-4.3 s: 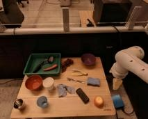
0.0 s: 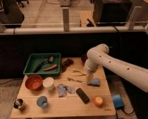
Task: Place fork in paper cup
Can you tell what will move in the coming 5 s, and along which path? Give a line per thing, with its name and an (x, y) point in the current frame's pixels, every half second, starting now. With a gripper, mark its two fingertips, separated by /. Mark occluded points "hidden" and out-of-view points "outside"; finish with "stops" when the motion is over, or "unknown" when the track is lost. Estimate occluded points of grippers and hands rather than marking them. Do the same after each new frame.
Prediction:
black and grey remote control: (83, 96) (83, 96) (83, 96) (83, 96) (83, 97) (83, 98) (83, 98) (83, 98) (79, 97) (60, 97) (60, 97)
robot's right gripper: (87, 82)/(83, 67) (84, 82)/(81, 68) (81, 83)/(78, 69) (78, 85)/(76, 71) (77, 87)/(75, 73) (77, 88)/(74, 75) (77, 89)/(74, 76) (77, 89)/(75, 76) (76, 87)/(74, 77) (76, 84)/(74, 74) (76, 85)/(74, 75)

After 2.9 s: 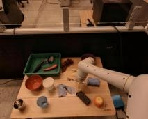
black and grey remote control: (83, 98) (83, 98) (83, 97) (64, 97) (60, 97) stops
robot's right gripper: (77, 89)/(74, 76) (77, 89)/(75, 76) (77, 89)/(75, 77) (75, 84)/(74, 75) (76, 85)/(74, 74) (76, 85)/(74, 74) (75, 84)/(74, 74) (75, 83)/(74, 74) (75, 81)/(74, 76) (75, 82)/(74, 76) (74, 79)/(74, 78)

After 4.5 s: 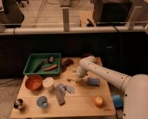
metal fork: (76, 81) (75, 80) (73, 78) (68, 77) (62, 77) (56, 78) (53, 80) (50, 82) (48, 82) (46, 83) (45, 83)
robot's right gripper: (75, 82)/(74, 76) (74, 79)/(74, 78) (73, 77)/(73, 76) (69, 76)/(69, 75) (61, 76)/(61, 76) (57, 77)/(56, 76) (53, 78)/(52, 77) (49, 81)/(49, 81) (46, 82)/(45, 81) (45, 85)/(41, 81) (49, 87)/(38, 77)

